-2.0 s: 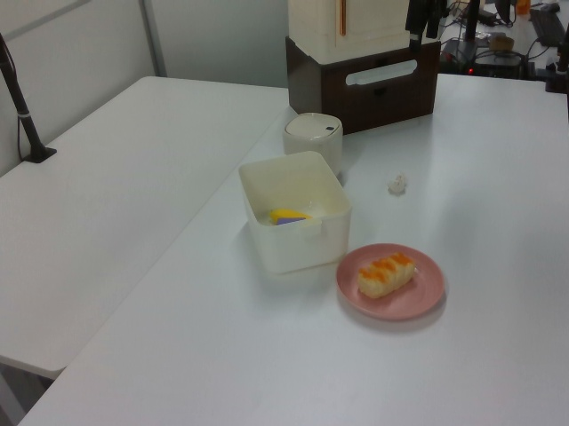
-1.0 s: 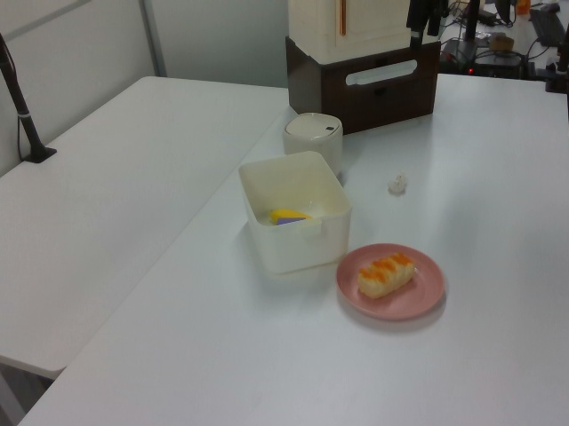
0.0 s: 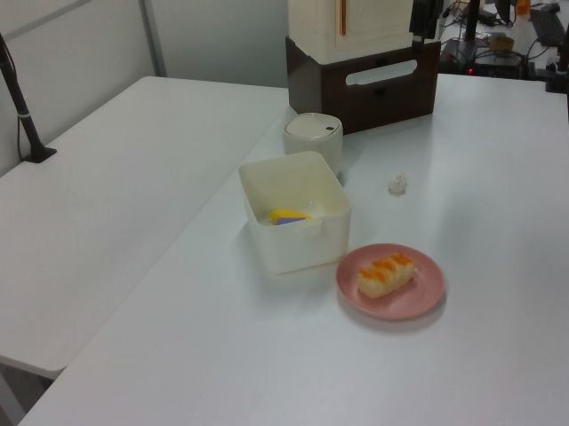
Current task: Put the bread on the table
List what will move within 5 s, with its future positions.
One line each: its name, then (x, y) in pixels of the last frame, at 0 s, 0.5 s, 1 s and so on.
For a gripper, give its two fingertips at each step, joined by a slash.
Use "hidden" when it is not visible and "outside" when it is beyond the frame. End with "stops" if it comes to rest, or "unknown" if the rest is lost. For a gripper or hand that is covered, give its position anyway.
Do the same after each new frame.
golden bread loaf: (387, 275) (387, 275) (387, 275) (387, 275) (387, 275) (387, 275) (387, 275) (386, 275) (380, 273) (378, 258) (405, 220)
gripper: (429, 39)/(417, 53) (426, 50)/(417, 65) (427, 56)/(422, 74) (427, 100)/(440, 123) (428, 153)/(454, 180) (403, 217)/(417, 255) (402, 228)/(417, 268) (390, 240)/(401, 280) (384, 252)/(393, 287) (381, 257)/(383, 263) (412, 214)/(415, 218)

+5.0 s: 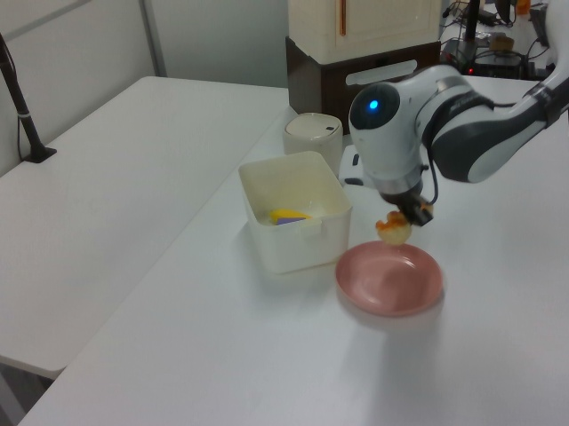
golden bread loaf: (405, 222) (420, 190) (431, 181) (430, 192) (430, 199) (432, 205) stops
gripper: (410, 216)/(414, 220) (425, 183)/(428, 186) (439, 170)/(442, 172) (438, 185)/(440, 188) (434, 193)/(440, 198) (418, 161)/(439, 188) (420, 115)/(440, 139) (420, 77)/(422, 97) (419, 51)/(410, 65) (429, 24)/(414, 34) (416, 29)/(402, 40)

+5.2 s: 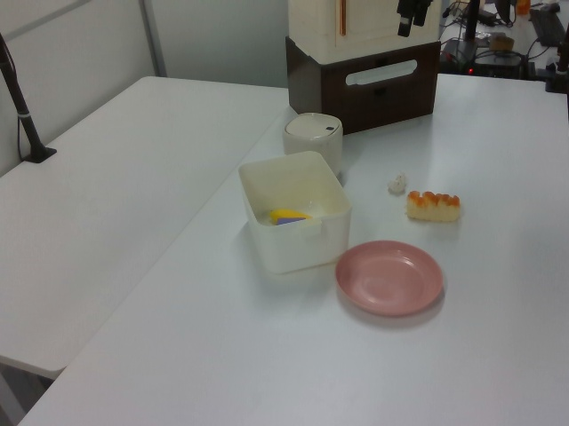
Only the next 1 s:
gripper: (419, 26)/(404, 37) (423, 40)/(408, 51) (424, 46)/(409, 58)

